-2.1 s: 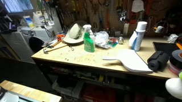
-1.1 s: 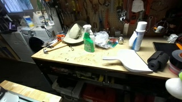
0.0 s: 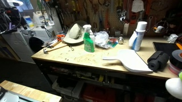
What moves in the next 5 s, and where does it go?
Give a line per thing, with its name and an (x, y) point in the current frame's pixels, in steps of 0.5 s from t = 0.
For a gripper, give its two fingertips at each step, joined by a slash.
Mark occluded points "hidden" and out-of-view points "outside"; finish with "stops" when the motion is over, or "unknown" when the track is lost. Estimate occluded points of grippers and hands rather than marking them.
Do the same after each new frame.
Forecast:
gripper: (27, 29)/(20, 28) (38, 36)/(36, 33) (43, 38)/(42, 35) (44, 38)/(43, 35) (52, 40)/(52, 36) (56, 39)/(57, 35) (56, 36)/(58, 33) (57, 37)/(58, 33) (57, 38)/(59, 35) stops

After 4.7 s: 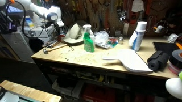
orange tape dispenser: (61, 38) (61, 38) (61, 37) (58, 35) (55, 38) (56, 43) (68, 48) (78, 53) (80, 54) (89, 54) (99, 52)
gripper: (58, 38)/(59, 35) (58, 37)/(59, 35) (59, 37)/(59, 35) (56, 34)/(57, 33) (50, 36)/(50, 35) (51, 43)/(52, 41) (63, 48)/(64, 46) (75, 54)/(76, 52) (74, 54)/(76, 51) (82, 54)/(84, 51) (94, 53)/(96, 50)

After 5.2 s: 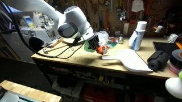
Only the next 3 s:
orange tape dispenser: (102, 50) (109, 50) (112, 51) stops
gripper: (97, 51)/(98, 48) (105, 51)/(106, 48) (107, 51)/(108, 48) (107, 51)/(109, 44) (102, 49)/(104, 40) (92, 43)/(91, 34) (77, 36)/(73, 29)

